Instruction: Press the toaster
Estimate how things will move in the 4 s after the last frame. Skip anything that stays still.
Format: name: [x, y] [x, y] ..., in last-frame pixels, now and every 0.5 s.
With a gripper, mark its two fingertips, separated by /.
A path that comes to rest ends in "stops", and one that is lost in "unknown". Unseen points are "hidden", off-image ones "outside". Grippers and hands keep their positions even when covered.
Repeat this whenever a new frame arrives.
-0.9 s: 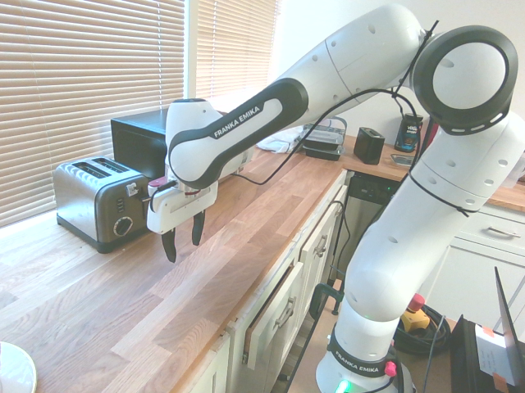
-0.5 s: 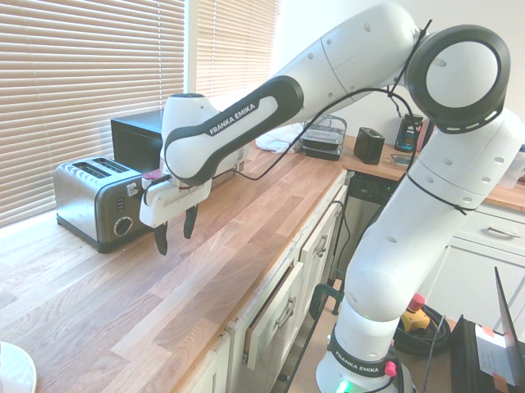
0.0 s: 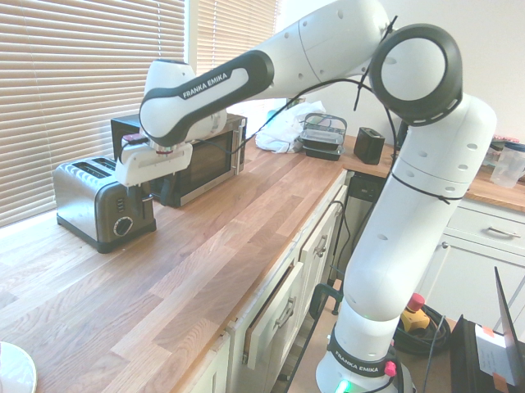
robot gripper: [137, 215]/[164, 205] [119, 192]/[148, 185] [122, 188]/[148, 181] [127, 185]/[150, 179] [132, 183]/[152, 177] [137, 182]/[148, 179] [142, 182]/[145, 181] [148, 193]/[151, 192] [146, 205]/[149, 204]

